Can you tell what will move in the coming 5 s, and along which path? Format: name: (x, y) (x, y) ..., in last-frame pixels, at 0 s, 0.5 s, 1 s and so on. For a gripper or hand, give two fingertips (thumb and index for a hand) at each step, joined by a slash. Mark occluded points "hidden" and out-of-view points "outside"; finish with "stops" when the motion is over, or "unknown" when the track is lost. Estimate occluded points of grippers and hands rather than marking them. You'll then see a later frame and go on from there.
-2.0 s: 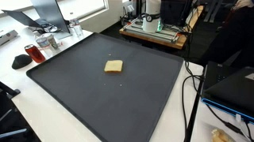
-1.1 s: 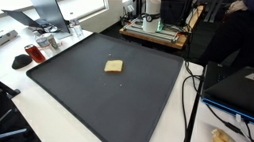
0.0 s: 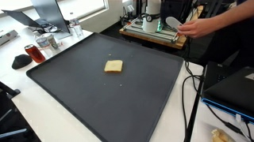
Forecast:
white plastic scraper: (175, 24) (159, 5) (155, 2) (152, 3) (149, 4) (138, 4) (124, 5) stops
person's hand: (178, 27)/(177, 30) (159, 12)/(159, 15) (155, 7)/(157, 11) (154, 6)/(152, 11) (185, 25)/(180, 30) (228, 47)/(225, 50) outside outside outside outside outside
gripper: (146, 5)/(163, 2) (143, 4)/outside (142, 0)/outside outside outside outside outside outside stops

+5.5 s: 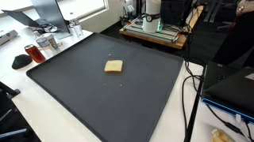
white plastic scraper: (121, 7) (116, 19) (111, 41) (116, 46) (121, 50) (125, 54) (128, 57) (134, 66) (135, 72) (117, 67) (97, 62)
gripper: outside (120, 19)/(121, 19) (115, 39)/(116, 39) (114, 45)/(115, 45) (124, 47)/(124, 47) (128, 49)/(129, 50) (130, 52)/(131, 52) (138, 60)/(139, 60) (138, 65)/(138, 65) (123, 61)/(124, 61) (104, 57)/(105, 57)

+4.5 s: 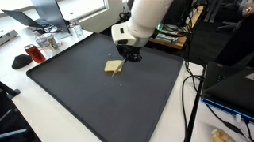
white plastic scraper: (119, 67) (99, 62) (85, 57) (84, 54) (93, 47) (100, 40) (103, 35) (105, 38) (111, 41) (117, 40) (119, 45)
person's hand: outside (223, 1)/(219, 2) (211, 1)/(207, 2) outside outside outside outside outside outside outside outside
gripper: (124, 61)/(125, 62) (106, 57)/(106, 57) (93, 53)/(93, 53) (92, 51)/(93, 51) (101, 45)/(101, 45) (107, 40)/(108, 40) (111, 36)/(111, 36) (113, 40)/(114, 41) (113, 43)/(114, 43) (124, 34)/(125, 34) (124, 36)/(125, 36)

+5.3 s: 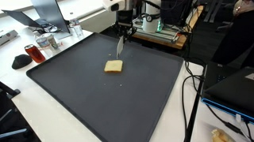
white plastic scraper: (120, 47) (116, 55) (115, 59) (115, 62) (115, 63) (116, 63) (117, 61) (119, 58) (120, 58) (118, 59) (115, 57)
slice of bread: (114, 66) (114, 66) (114, 66) (113, 66) (113, 66) (114, 65) (115, 64) (118, 62) (118, 62) (117, 63) (116, 64)
person's hand: outside (239, 2)/(233, 3) (234, 5)/(228, 6) (231, 11)/(223, 15) (228, 14)/(220, 21) (226, 16)/(218, 22) (224, 17)/(216, 23) (227, 15)/(219, 21) (231, 10)/(224, 17) (234, 7)/(227, 13) outside
gripper: (123, 42)/(123, 42) (120, 51)/(120, 51) (118, 54)/(118, 54) (118, 58)/(119, 58) (119, 59)/(119, 59) (118, 58)/(119, 59) (120, 56)/(121, 56) (122, 53)/(123, 53) (123, 52)/(124, 52) (122, 53)/(122, 53) (118, 55)/(119, 55)

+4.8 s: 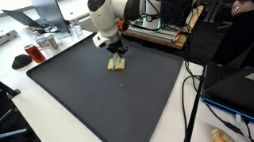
white plastic scraper: (116, 61) (113, 52) (120, 44) (125, 51) (129, 61) (132, 69) (131, 71) (134, 65) (132, 56) (128, 49) (124, 44)
gripper: (120, 56)/(120, 56) (117, 49)/(118, 49) (123, 40)/(124, 40) (128, 42)/(128, 42) (131, 54)/(132, 54) (132, 63)/(132, 63) (131, 63)/(132, 63) (135, 59)/(135, 60) (135, 53)/(135, 53) (131, 49)/(131, 49) (129, 46)/(129, 46)

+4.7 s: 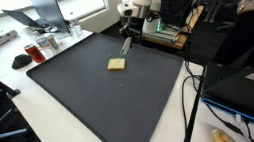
white plastic scraper: (126, 47) (123, 42) (118, 39) (113, 36) (109, 34) (108, 34) (107, 35) (108, 44) (108, 53) (105, 57) (102, 59)
person's hand: outside outside outside outside outside outside outside (241, 3)/(236, 4) (239, 5)/(233, 9) (239, 7)/(232, 12) (239, 7)/(232, 11)
gripper: (130, 47)/(130, 48) (128, 44)/(129, 45) (121, 39)/(122, 40) (118, 40)/(119, 40) (116, 39)/(117, 39) (116, 39)/(117, 39) (115, 38)/(116, 38) (118, 47)/(119, 47) (117, 55)/(118, 54) (115, 58)/(115, 58) (112, 60)/(112, 60)

